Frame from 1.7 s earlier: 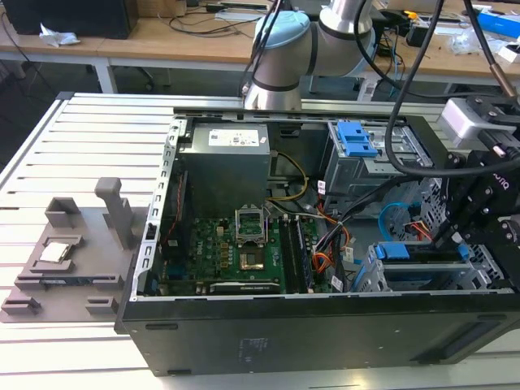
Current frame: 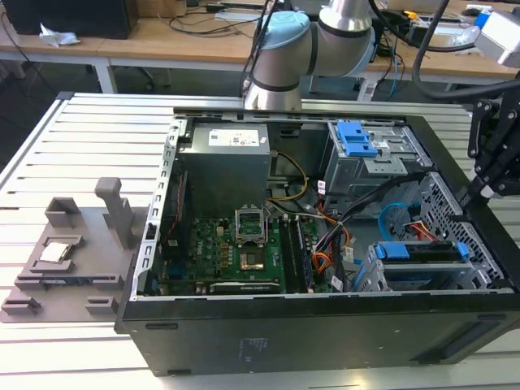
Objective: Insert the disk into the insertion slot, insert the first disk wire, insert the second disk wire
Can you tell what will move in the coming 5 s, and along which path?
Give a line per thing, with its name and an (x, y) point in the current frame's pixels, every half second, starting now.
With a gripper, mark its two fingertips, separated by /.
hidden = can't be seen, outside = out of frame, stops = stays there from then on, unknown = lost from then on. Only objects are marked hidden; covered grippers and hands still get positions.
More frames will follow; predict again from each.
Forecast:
gripper: (471, 201)/(472, 201) (472, 200)/(472, 201) (472, 200)/(472, 201) (472, 200)/(472, 201) (467, 194)/(476, 207) (459, 196)/(471, 210) (428, 190)/(438, 203) (414, 196)/(424, 209) (407, 199)/(418, 211) (407, 202)/(419, 214) (410, 205)/(416, 211)

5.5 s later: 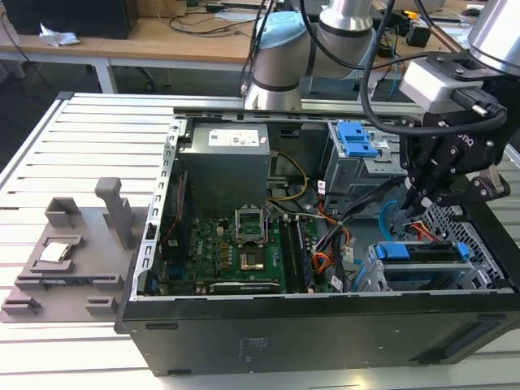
blue SATA cable: (392, 214) (393, 221) (392, 225) (394, 226) (397, 225) (399, 225) stops
gripper: (412, 207)/(415, 211) (419, 224)/(423, 228) (416, 231)/(420, 235) (418, 234)/(421, 238) (425, 234)/(428, 238) (427, 236)/(430, 240) (428, 239)/(431, 243) stops

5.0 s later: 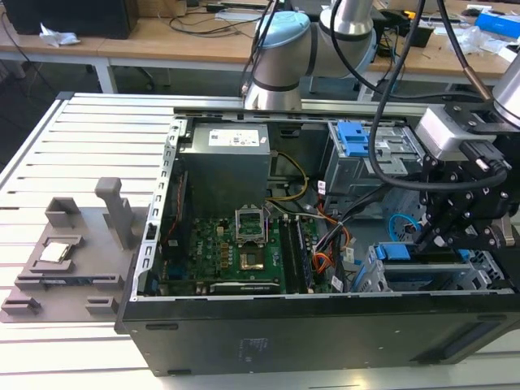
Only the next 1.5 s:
gripper: (427, 241)/(430, 246) (428, 236)/(434, 245) (440, 222)/(442, 225) (450, 209)/(450, 210)

